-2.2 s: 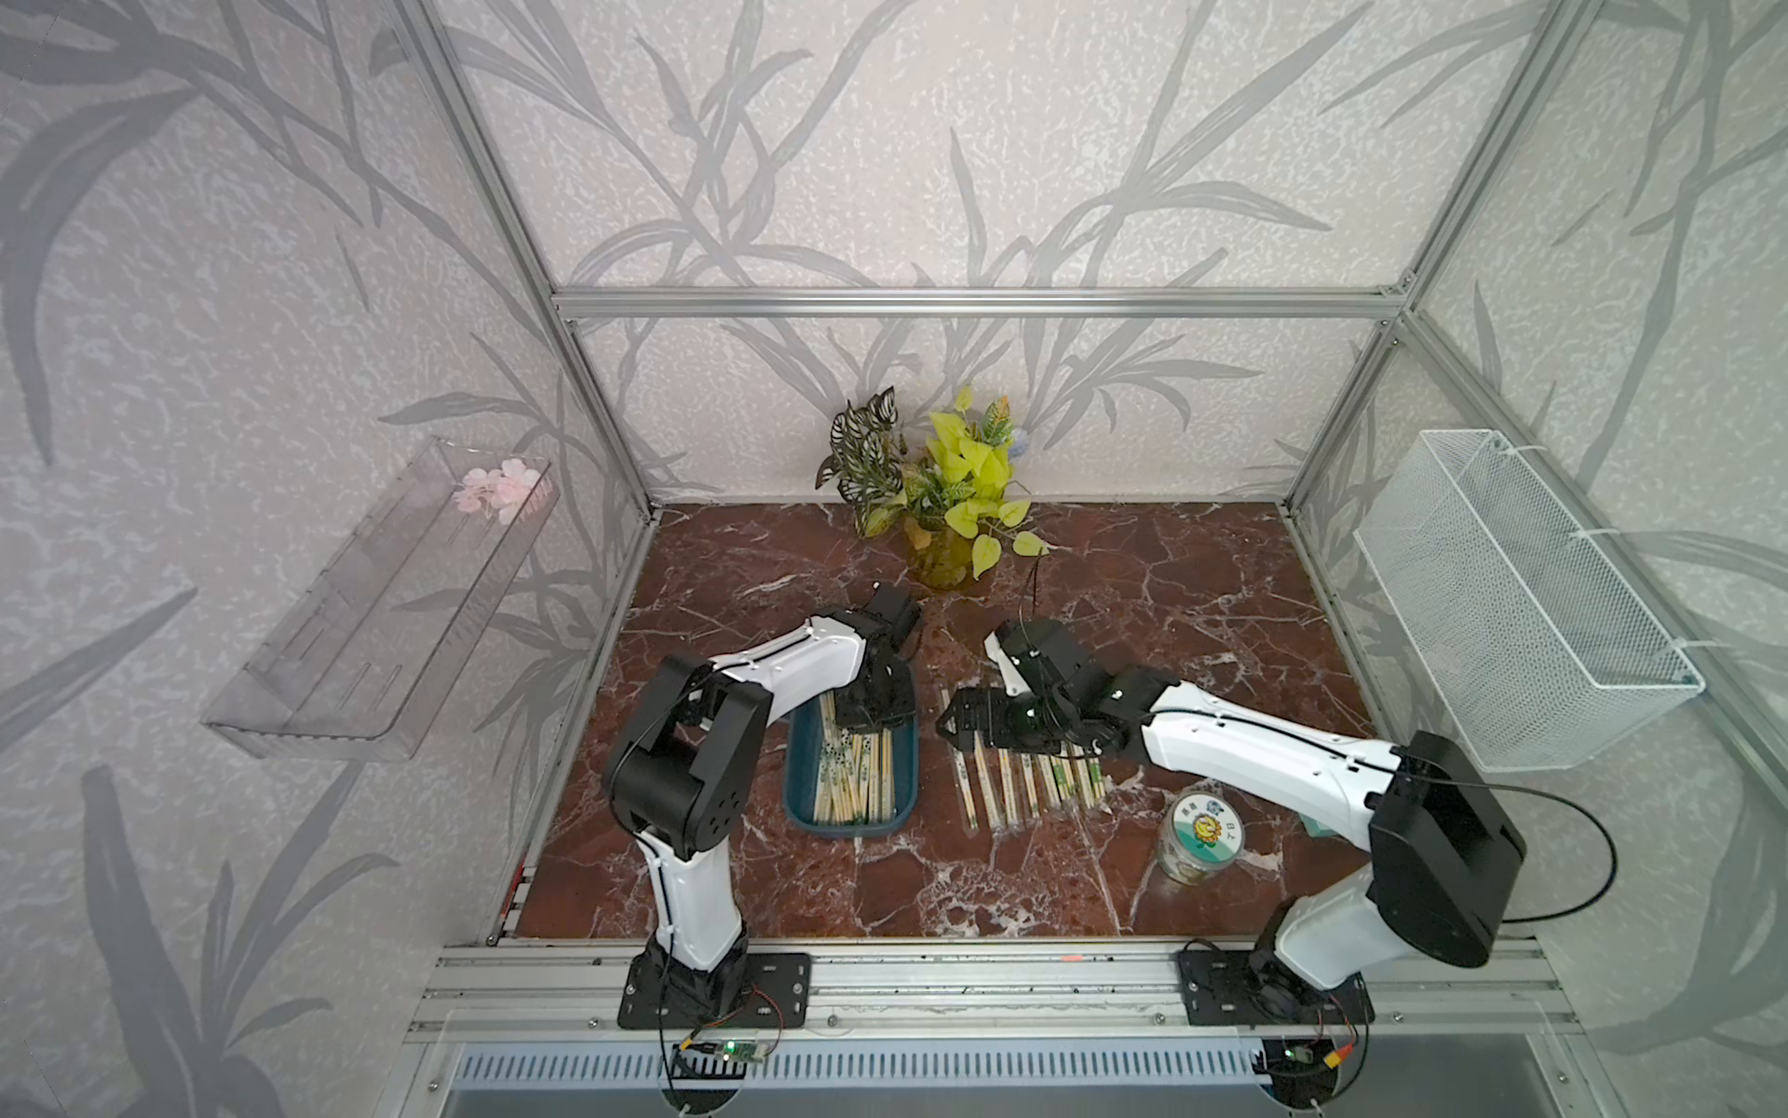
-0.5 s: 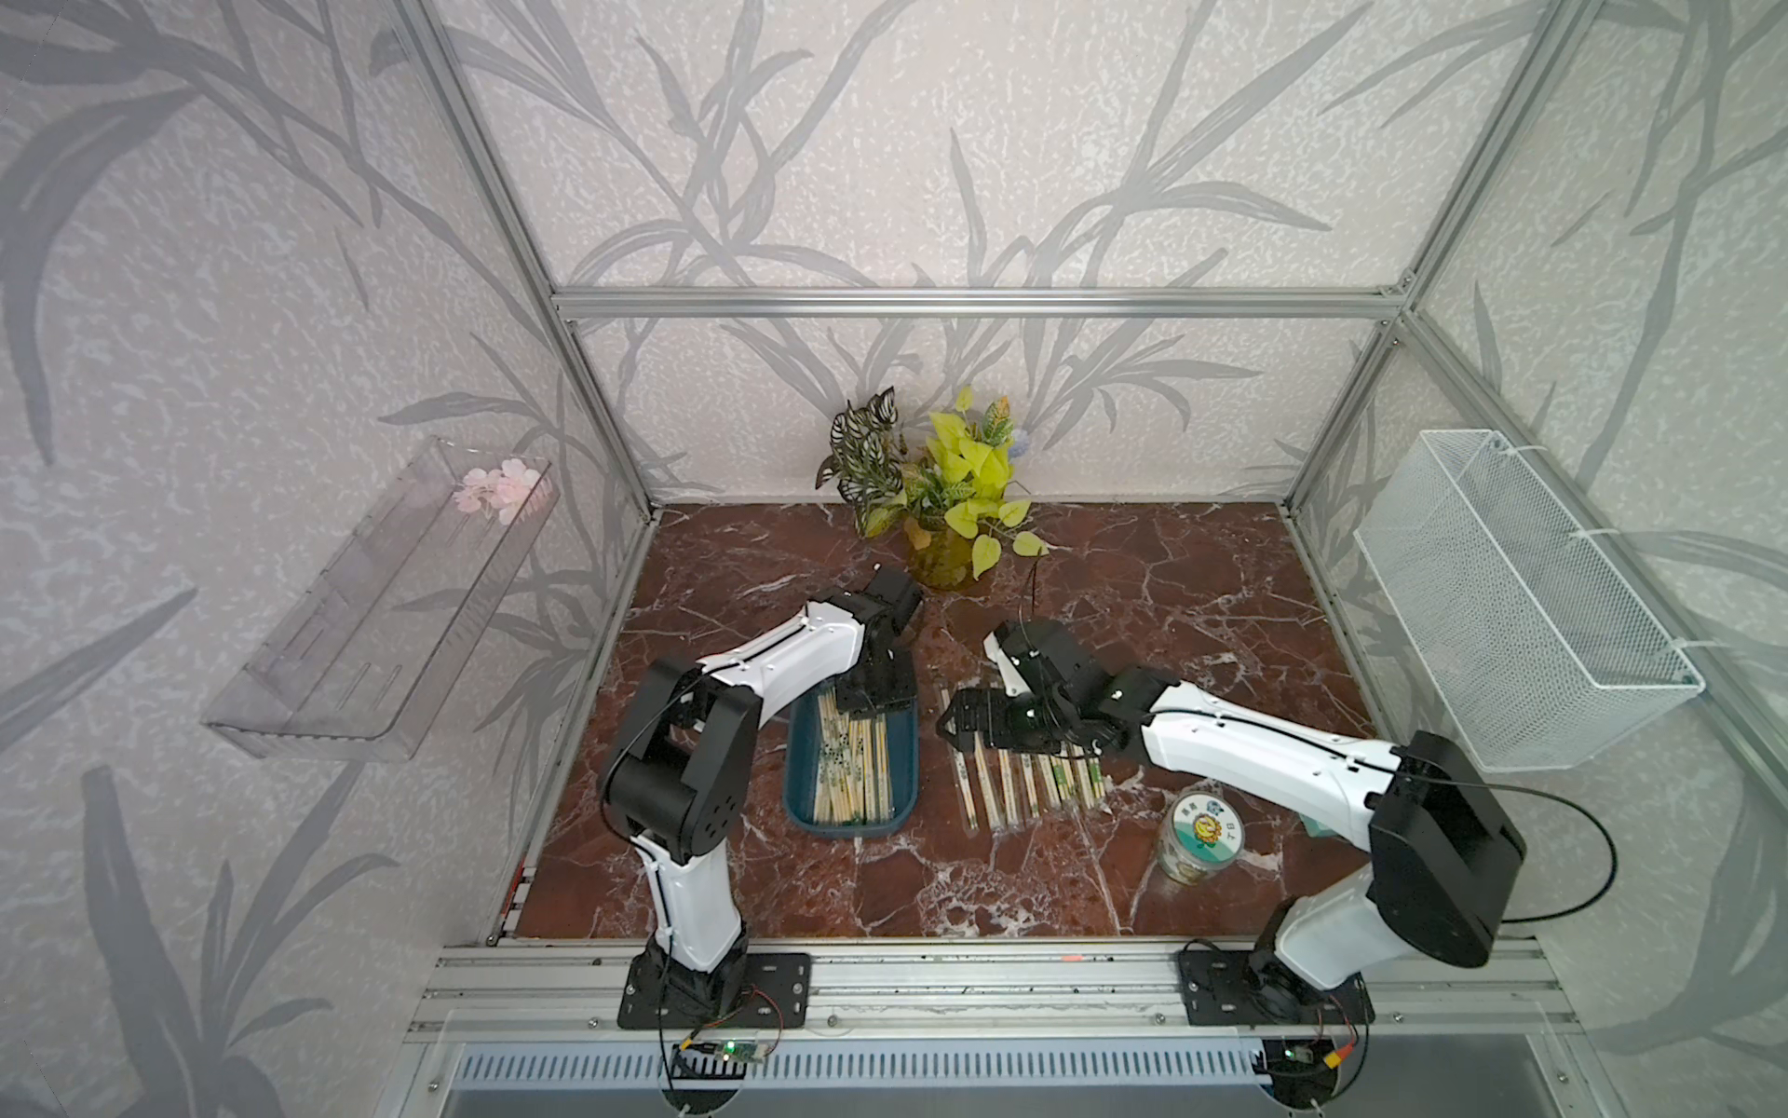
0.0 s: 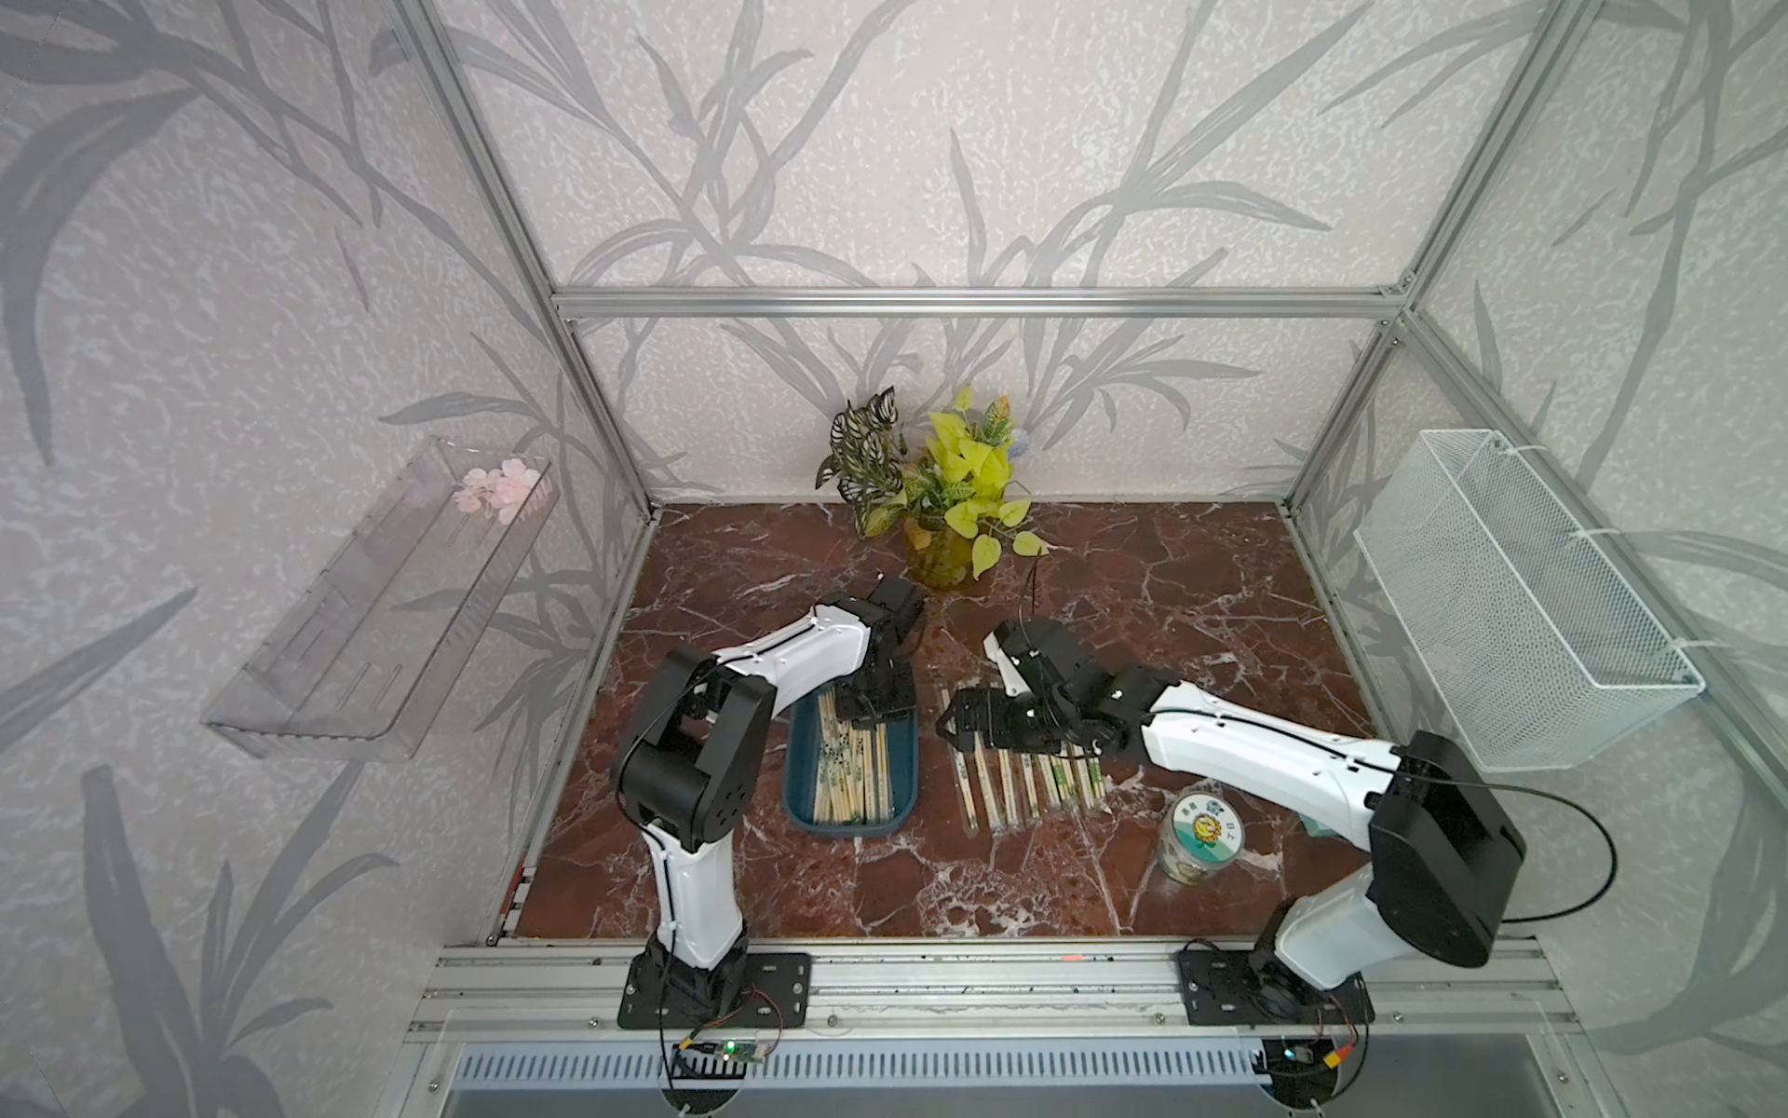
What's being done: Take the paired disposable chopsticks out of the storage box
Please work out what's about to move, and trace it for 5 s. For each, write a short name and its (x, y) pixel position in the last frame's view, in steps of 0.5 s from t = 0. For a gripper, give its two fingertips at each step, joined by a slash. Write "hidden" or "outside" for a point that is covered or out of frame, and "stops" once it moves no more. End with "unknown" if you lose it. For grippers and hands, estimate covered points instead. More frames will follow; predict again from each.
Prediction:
wrapped pair of disposable chopsticks: (883, 755) (883, 755) (884, 758) (886, 763) (906, 751) (945, 740) (945, 754) stops
robot's left gripper: (877, 725)/(897, 722) (876, 726)/(894, 723) (878, 725)/(886, 724) (882, 727)/(886, 727) (883, 674)/(886, 674) (934, 671)/(937, 670) (933, 704)/(936, 704) (925, 712)/(939, 709) (915, 673)/(937, 670) (838, 702)/(867, 695) (858, 720)/(881, 714)
robot's right gripper: (938, 729)/(998, 733) (938, 730)/(998, 734) (938, 730)/(998, 734) (938, 730)/(998, 734) (940, 729)/(999, 732) (981, 721)/(1042, 730) (986, 727)/(1047, 734) (986, 729)/(1047, 735) (980, 737)/(1041, 740) (938, 751)/(1001, 742) (925, 764)/(987, 751)

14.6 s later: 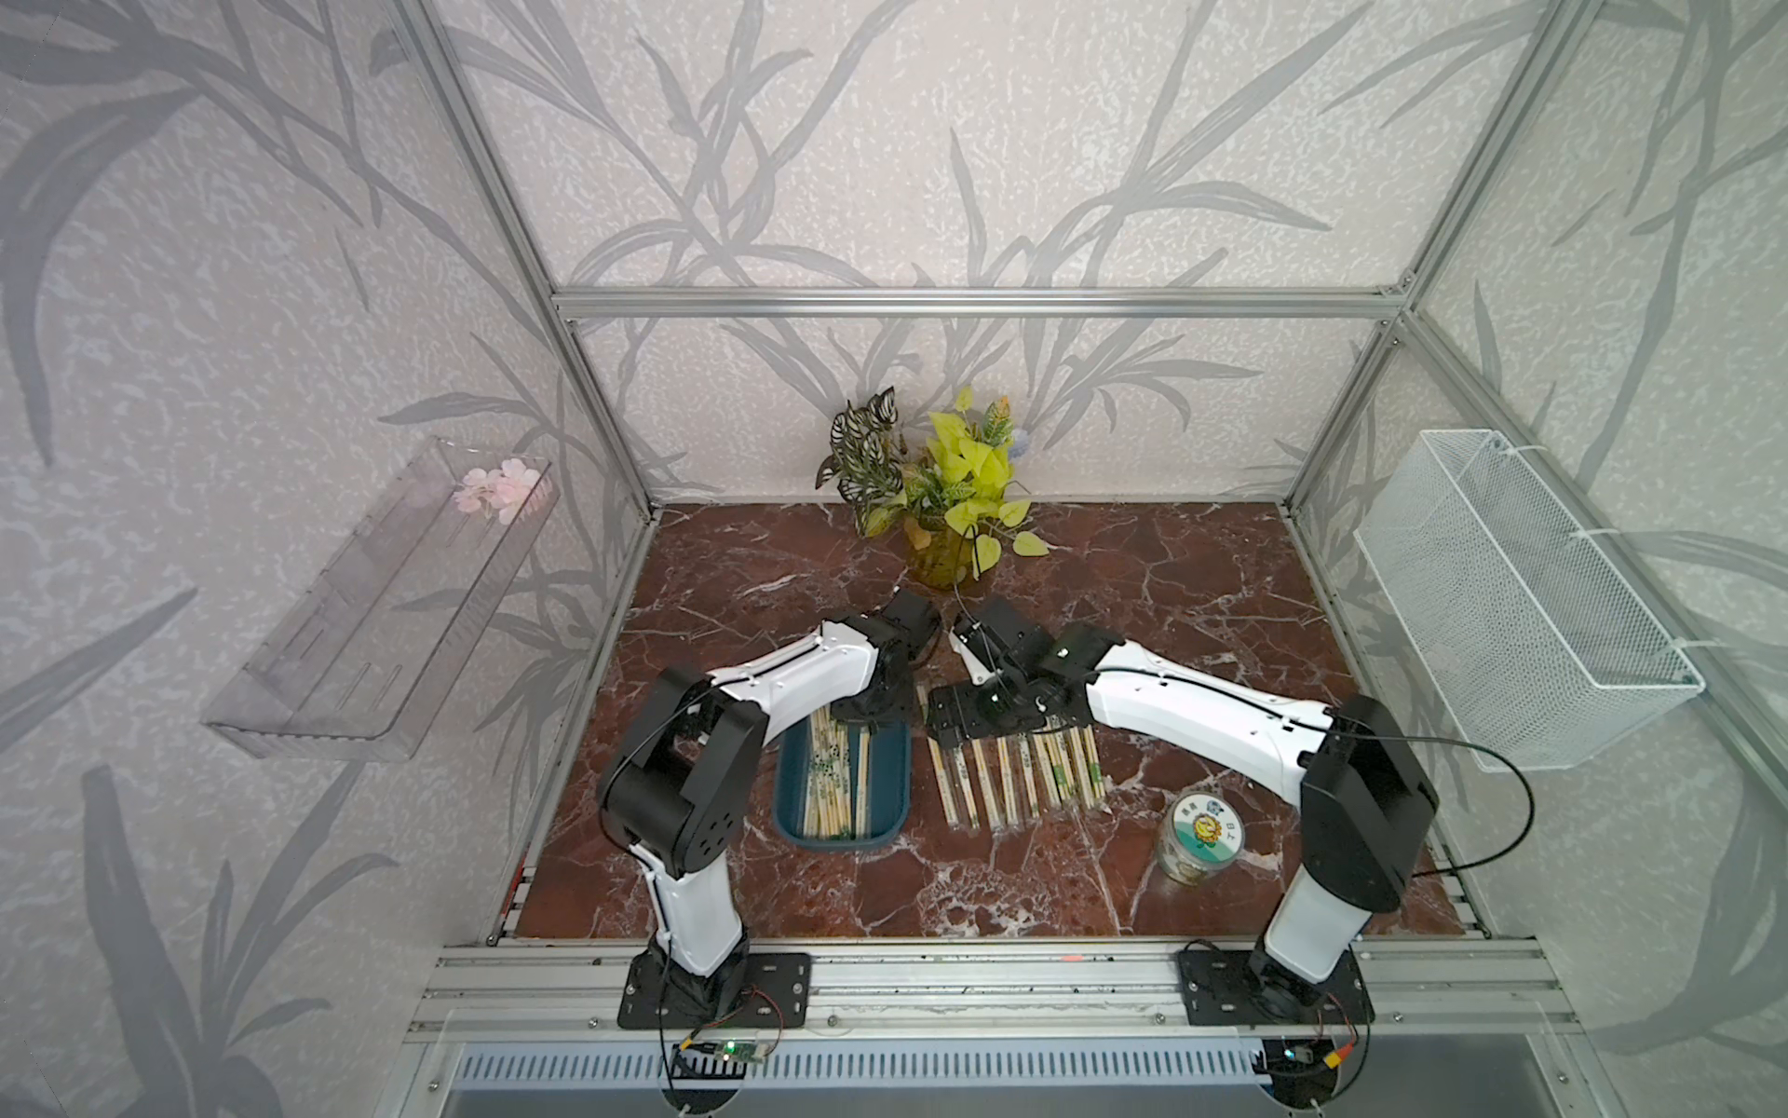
robot's left gripper: (866, 715)/(875, 715) (847, 699)/(866, 697) (769, 692)/(802, 680) (761, 730)/(794, 708) (762, 737)/(793, 710) stops
robot's right gripper: (930, 729)/(991, 717) (921, 722)/(980, 709) (868, 712)/(926, 694) (850, 739)/(904, 717) (853, 733)/(895, 717) (860, 746)/(902, 732) (871, 751)/(904, 739) (874, 755)/(889, 751) (876, 755)/(883, 753) (875, 748)/(879, 747) (876, 728)/(880, 727)

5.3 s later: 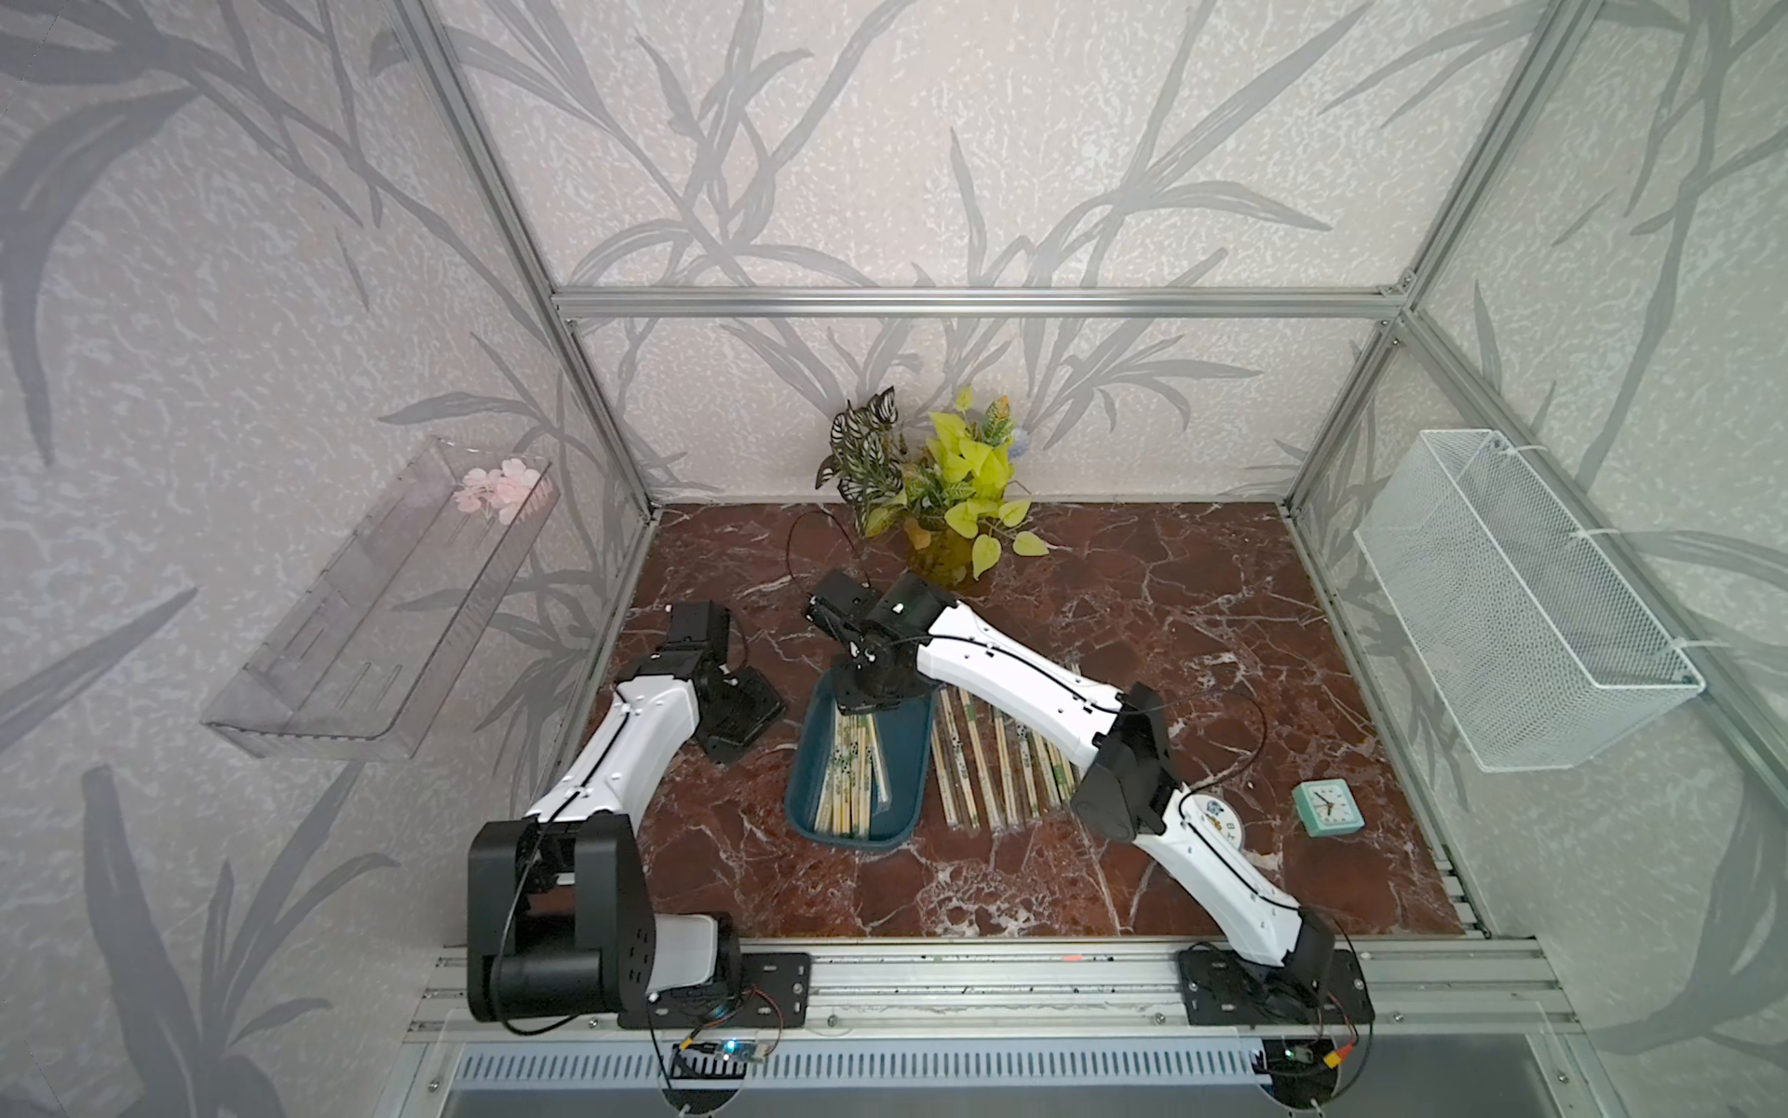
wrapped pair of disposable chopsticks: (875, 735) (944, 716) (1002, 745) (998, 756) stops
robot's left gripper: (755, 742)/(785, 713) (758, 735)/(790, 706) (759, 733)/(794, 700) (758, 731)/(794, 697) (759, 731)/(796, 697) (789, 717)/(831, 688) (815, 726)/(863, 702) (827, 736)/(877, 718) (823, 723)/(882, 709) (814, 721)/(884, 708) (829, 725)/(883, 714)
robot's right gripper: (865, 702)/(869, 702) (925, 650)/(929, 650) (989, 689)/(994, 689) (980, 708)/(984, 707) (974, 723)/(997, 719) (957, 683)/(992, 681) (966, 703)/(1005, 708) (956, 719)/(997, 726) (935, 717)/(985, 726) (927, 711)/(990, 718) (937, 713)/(998, 713)

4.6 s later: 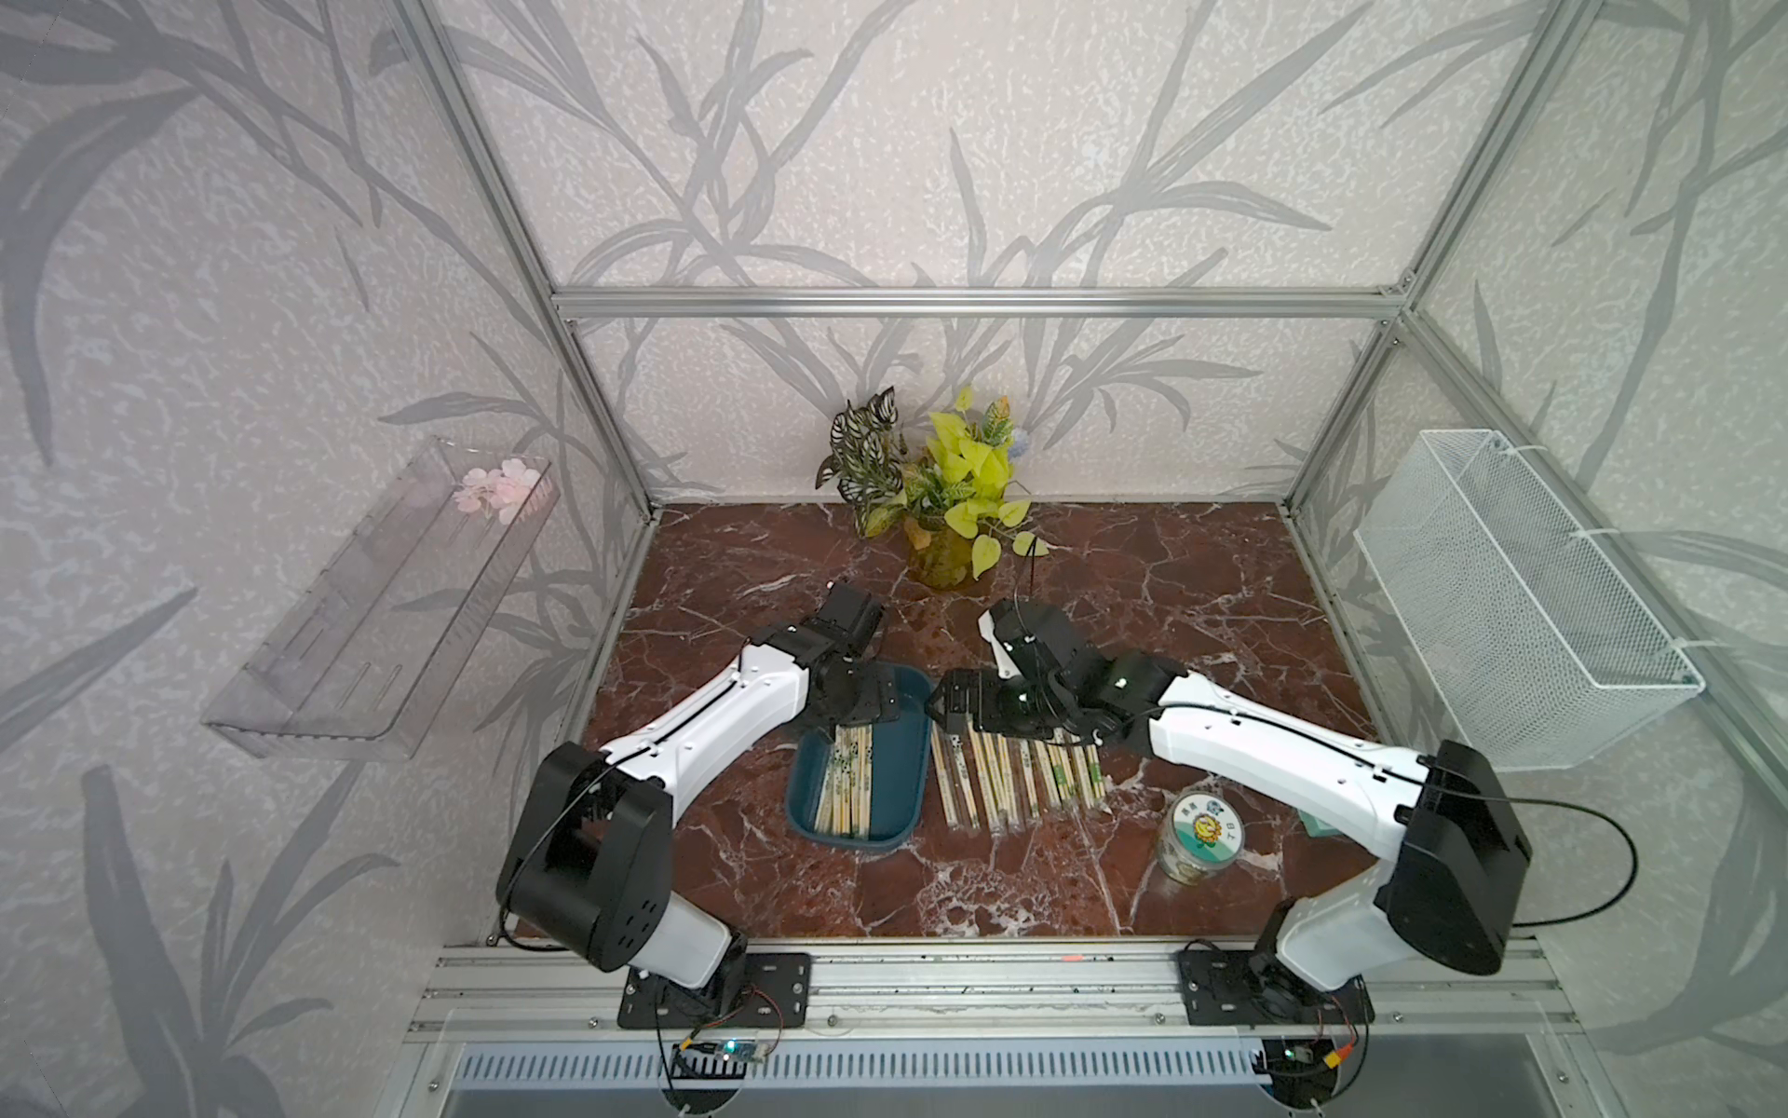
robot's left gripper: (814, 721)/(885, 708) (836, 728)/(881, 719) (856, 734)/(882, 730) (857, 732)/(880, 729) (815, 690)/(858, 680) (728, 748)/(787, 710) (736, 769)/(797, 718) (746, 773)/(805, 723) stops
robot's right gripper: (927, 708)/(990, 715) (940, 712)/(1000, 712) (948, 709)/(1000, 708) (950, 712)/(996, 711) (935, 715)/(980, 713) (863, 732)/(896, 728) (863, 756)/(886, 754) (851, 752)/(867, 751) (850, 755)/(865, 754) (862, 744)/(876, 744) (870, 740)/(882, 740)

